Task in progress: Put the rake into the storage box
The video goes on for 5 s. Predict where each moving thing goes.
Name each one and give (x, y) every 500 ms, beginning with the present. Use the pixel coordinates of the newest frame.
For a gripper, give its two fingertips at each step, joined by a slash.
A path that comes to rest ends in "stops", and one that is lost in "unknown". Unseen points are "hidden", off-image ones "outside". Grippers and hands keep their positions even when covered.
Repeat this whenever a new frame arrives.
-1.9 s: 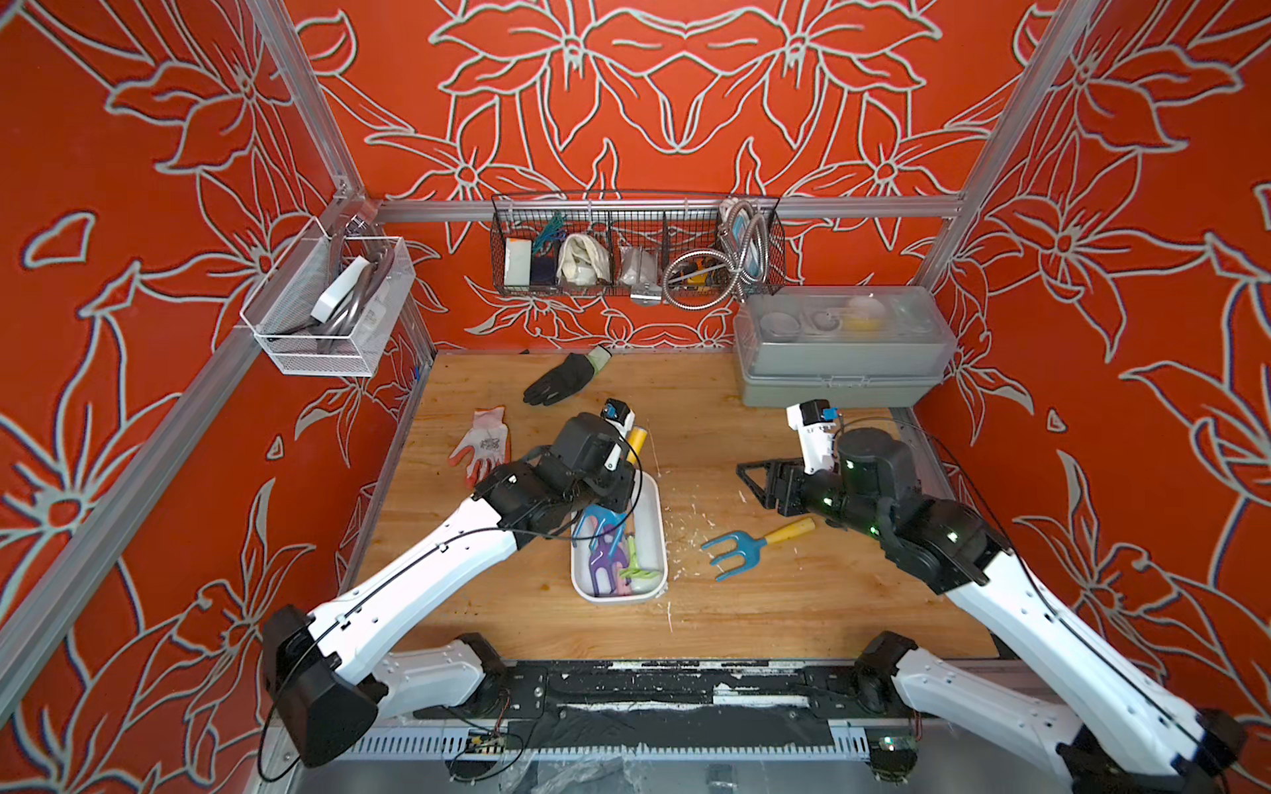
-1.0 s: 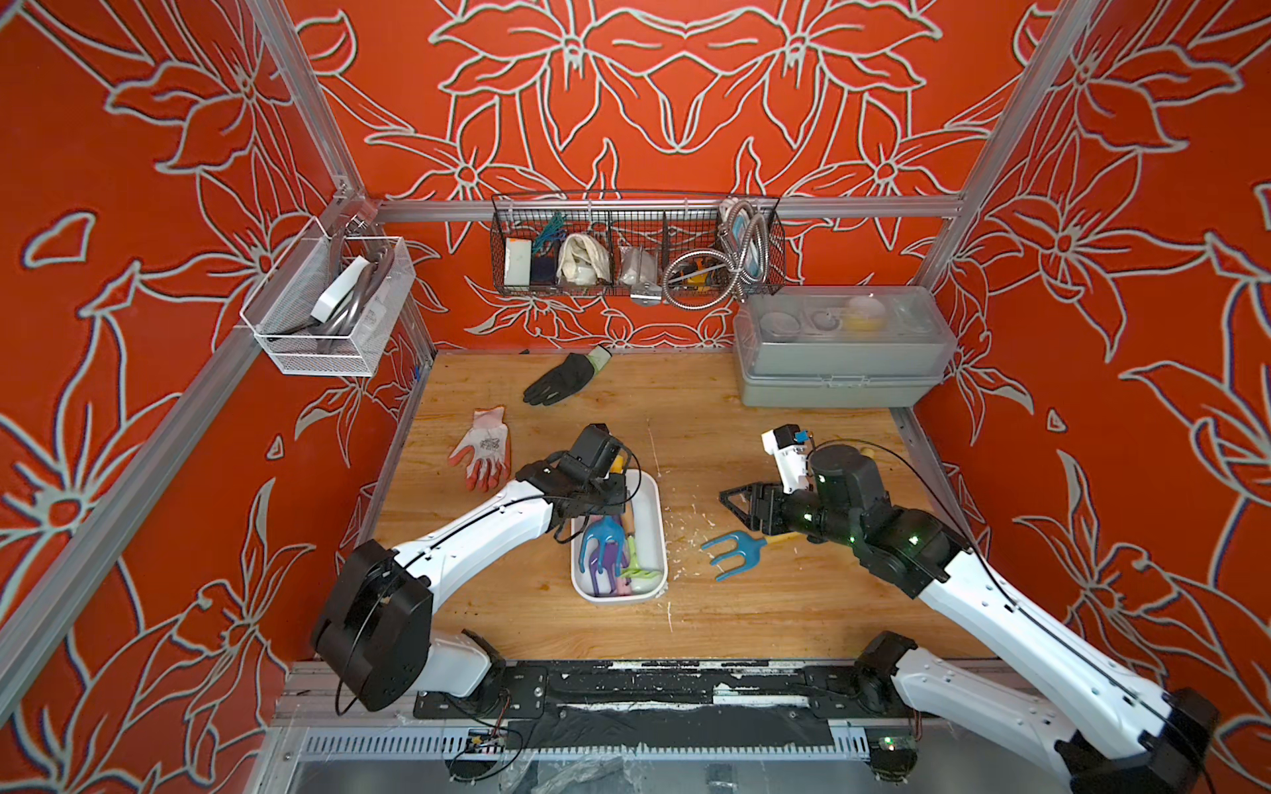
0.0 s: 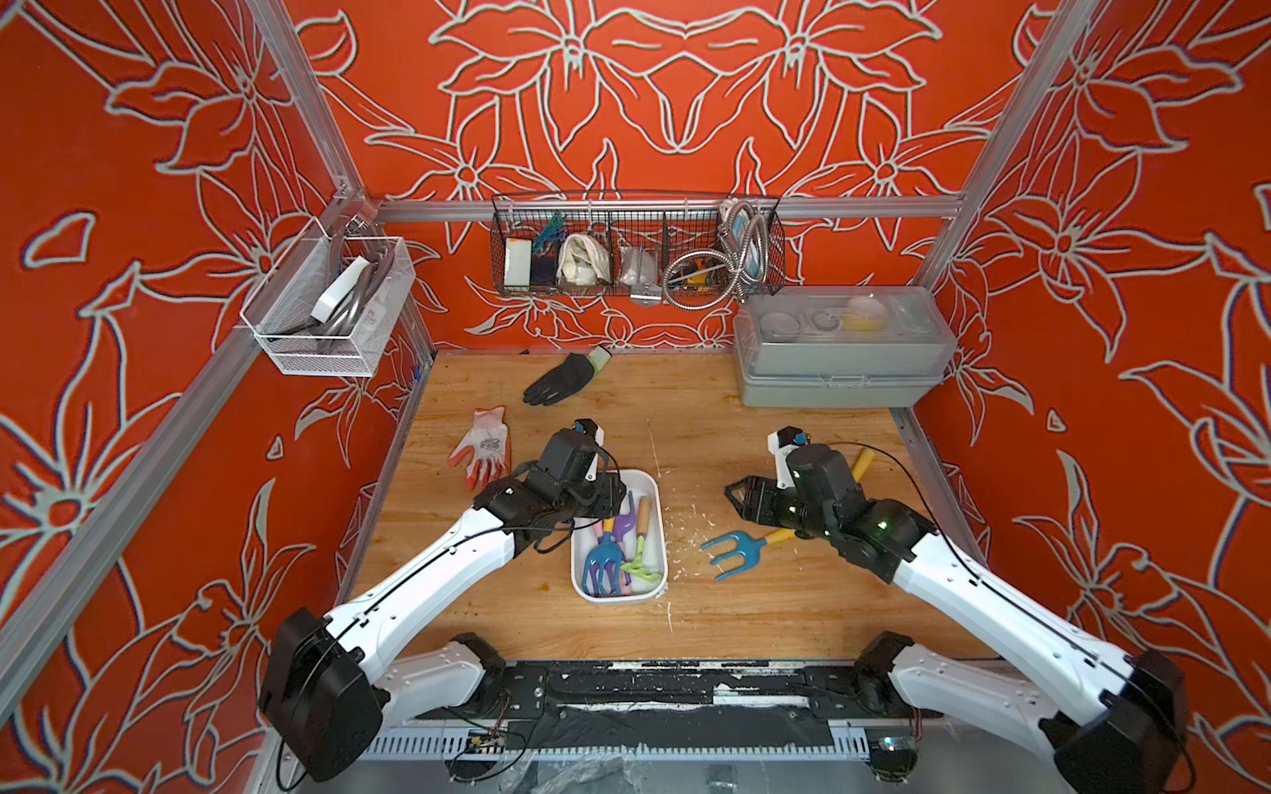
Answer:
blue fork with yellow handle: (753, 544) (753, 544) (753, 544) (753, 544) (757, 548) (749, 542) (733, 510) (688, 493) (635, 516) (630, 514) (638, 528)
robot's left gripper: (600, 489)/(624, 490) (609, 519)/(632, 520) (610, 528)/(634, 530) (605, 526)/(630, 529) (600, 527)/(626, 529) (598, 526)/(624, 529) (585, 522)/(615, 524) (580, 481)/(610, 480) (547, 486)/(575, 480) stops
robot's right gripper: (729, 490)/(757, 495) (763, 499)/(795, 516) (777, 509)/(804, 529) (778, 520)/(800, 540) (775, 527)/(786, 537) (762, 525)/(770, 532) (738, 473)/(746, 477) (680, 452)/(688, 453) (627, 480)/(636, 480) (621, 481)/(630, 482) (629, 493)/(641, 494)

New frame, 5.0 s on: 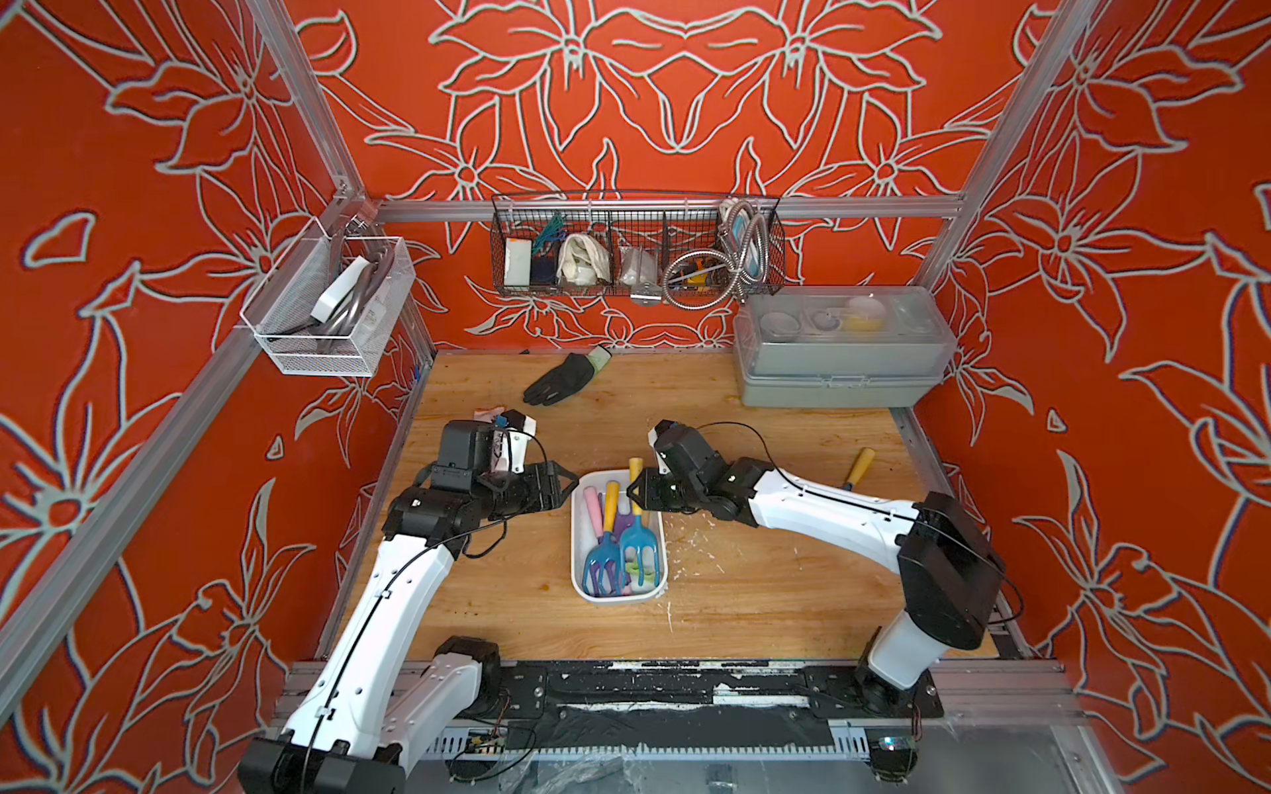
blue claw rake with yellow handle: (846, 490) (846, 490) (846, 490) (846, 490) (846, 490) (840, 490) (826, 488) (806, 484) (741, 482) (679, 508) (635, 524)
robot's left gripper: (550, 486)/(577, 480) (557, 487)/(581, 480) (606, 513)/(630, 510) (630, 516)/(656, 515) (628, 502)/(656, 505) (626, 501)/(653, 502) (625, 500)/(653, 501) (616, 494)/(644, 495) (584, 483)/(612, 477) (566, 479)/(595, 471) (556, 489)/(586, 480)
robot's right gripper: (629, 493)/(641, 494) (644, 468)/(663, 467) (750, 439)/(778, 444) (824, 453)/(850, 465) (843, 457)/(865, 468) (850, 462)/(867, 470) (848, 466)/(857, 471) (809, 461)/(818, 466) (728, 459)/(737, 461) (666, 473)/(675, 473) (626, 489)/(636, 490)

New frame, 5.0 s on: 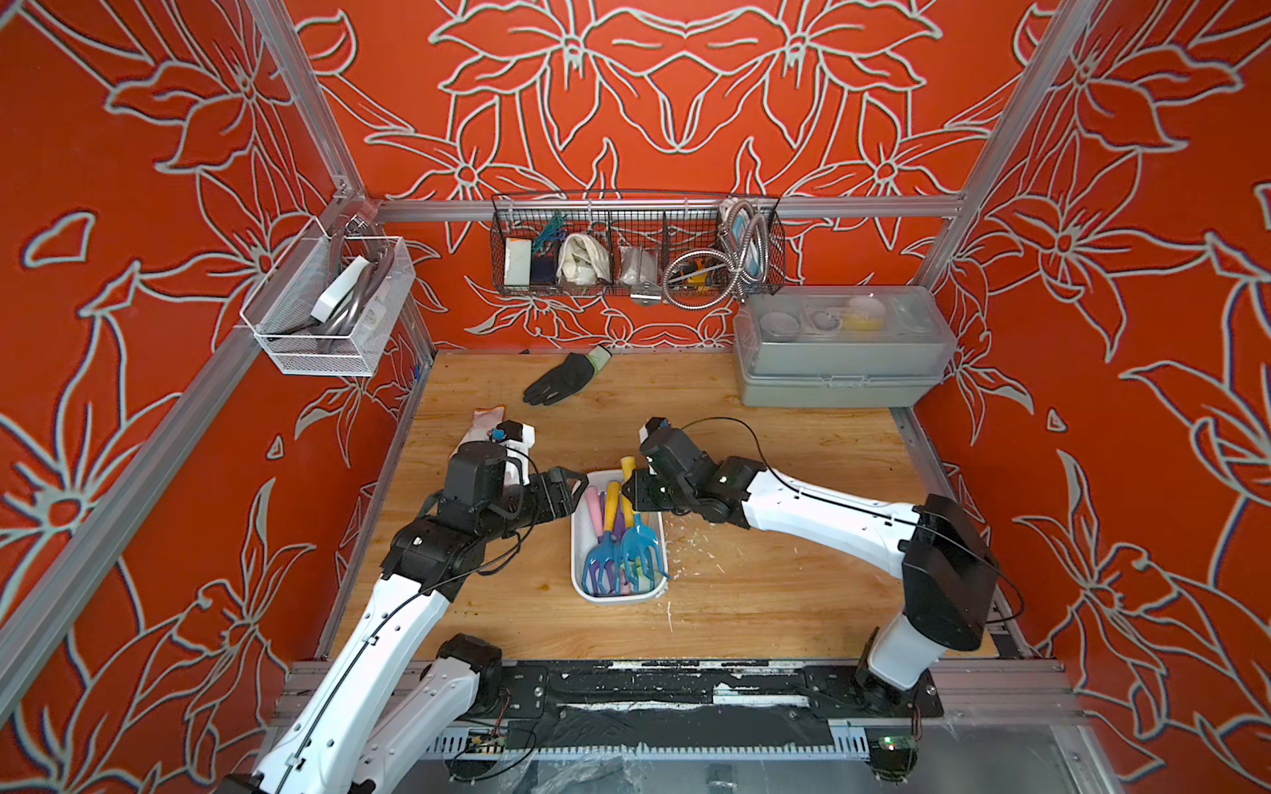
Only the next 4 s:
robot's left gripper: (556, 489)/(586, 480) (555, 494)/(586, 486) (555, 494)/(585, 486) (533, 462)/(580, 457) (517, 425)/(570, 429) (481, 486)/(531, 481) (489, 483)/(536, 479) stops
robot's right gripper: (626, 489)/(636, 490) (620, 486)/(630, 487) (621, 484)/(642, 486) (663, 446)/(698, 442) (735, 431)/(785, 420) (827, 461)/(878, 464) stops

